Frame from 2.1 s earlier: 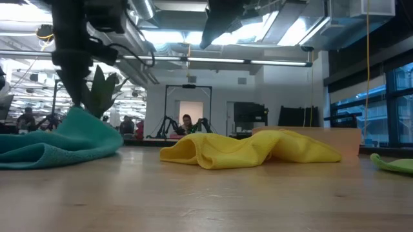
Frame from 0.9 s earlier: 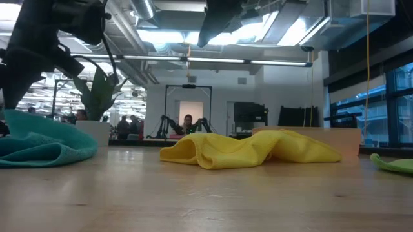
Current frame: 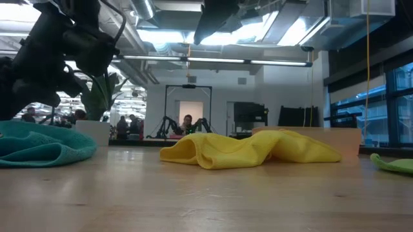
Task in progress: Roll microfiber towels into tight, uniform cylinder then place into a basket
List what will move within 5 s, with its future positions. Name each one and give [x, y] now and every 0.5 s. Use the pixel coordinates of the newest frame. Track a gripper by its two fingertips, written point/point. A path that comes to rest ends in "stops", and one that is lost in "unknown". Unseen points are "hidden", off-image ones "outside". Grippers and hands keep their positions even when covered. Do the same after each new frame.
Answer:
robot's left gripper: outside [2, 121]/[2, 121] [3, 121]/[3, 121] [7, 120]/[7, 122] [29, 111]/[27, 111] outside outside outside outside outside outside
robot's right gripper: [194, 42]/[194, 44] [190, 39]/[190, 42] [188, 37]/[189, 41] [188, 37]/[189, 40] [188, 35]/[188, 40] [186, 29]/[186, 36] [183, 27]/[184, 35] [180, 24]/[181, 32] stops

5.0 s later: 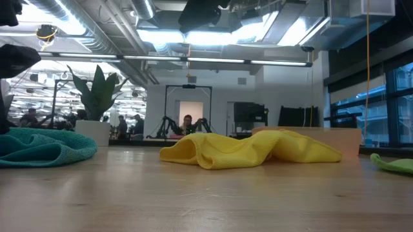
teal microfiber towel: [39, 148] [39, 148] [39, 148] [34, 148] [28, 147] stops
robot's right gripper: [179, 24]/[180, 32] [179, 24]/[180, 32] [179, 24]/[180, 32] [179, 24]/[180, 32] [179, 24]/[180, 31] [124, 36]/[125, 42] [58, 79]/[64, 81] [64, 113]/[72, 113] [67, 139]/[74, 136] [74, 154]/[81, 151] [89, 155]/[95, 154]

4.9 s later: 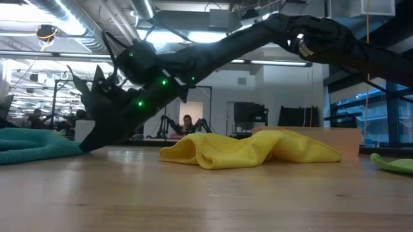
teal microfiber towel: [28, 146] [31, 147] [34, 147] [35, 147] [36, 147] [37, 147] [39, 147] [42, 147] [44, 148] [47, 148] [51, 149]
robot's right gripper: [84, 155]/[91, 154] [99, 155]/[105, 154] [102, 157]/[108, 155] [104, 158]/[109, 157] [96, 127]/[103, 126] [82, 140]/[89, 137] [106, 151]/[112, 146] [113, 153]/[119, 147] [125, 157]/[130, 151] [126, 158]/[132, 152] [128, 158]/[134, 152]

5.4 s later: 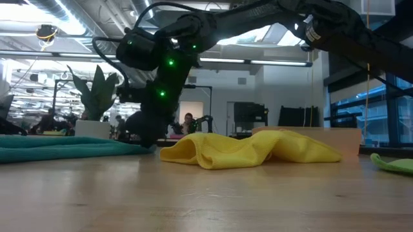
robot's right gripper: [143, 150]/[148, 144] [98, 99]/[105, 100] [89, 112]/[97, 111] [84, 113]/[93, 113] [83, 132]/[92, 131] [86, 142]/[95, 140] [92, 143]/[95, 143] [88, 136]/[89, 136] [87, 138]/[93, 137] [90, 145]/[97, 144] [94, 145]/[95, 145]

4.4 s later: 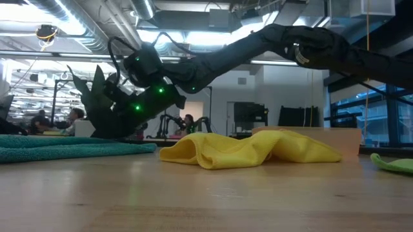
teal microfiber towel: [55, 149] [55, 149] [55, 149] [65, 146] [68, 146] [67, 147] [65, 149] [70, 149] [80, 151] [88, 154] [90, 155]
robot's right gripper: [90, 141]/[97, 140] [93, 146]/[96, 145] [93, 141]/[93, 141] [100, 123]/[100, 123] [118, 127]/[119, 126] [119, 127]/[127, 124] [61, 129]/[68, 128] [87, 165]/[93, 162] [122, 183]/[123, 180] [148, 167]/[146, 166] [144, 144]/[141, 142]

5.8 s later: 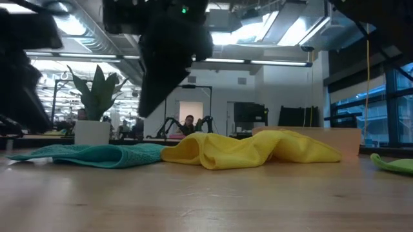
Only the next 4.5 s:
robot's left gripper: [50, 131]/[48, 132] [59, 156]/[57, 157] [57, 158]/[54, 159] [56, 158]/[53, 160] [63, 133]/[59, 135] [1, 121]/outside [24, 124]/[6, 127] [40, 146]/[22, 155] [43, 152]/[29, 162] [57, 153]/[48, 161]
robot's right gripper: [141, 118]/[140, 116] [140, 162]/[136, 154] [127, 181]/[122, 170] [119, 176]/[118, 174] [119, 176]/[119, 175] [120, 176]/[120, 176] [116, 175]/[116, 174] stops

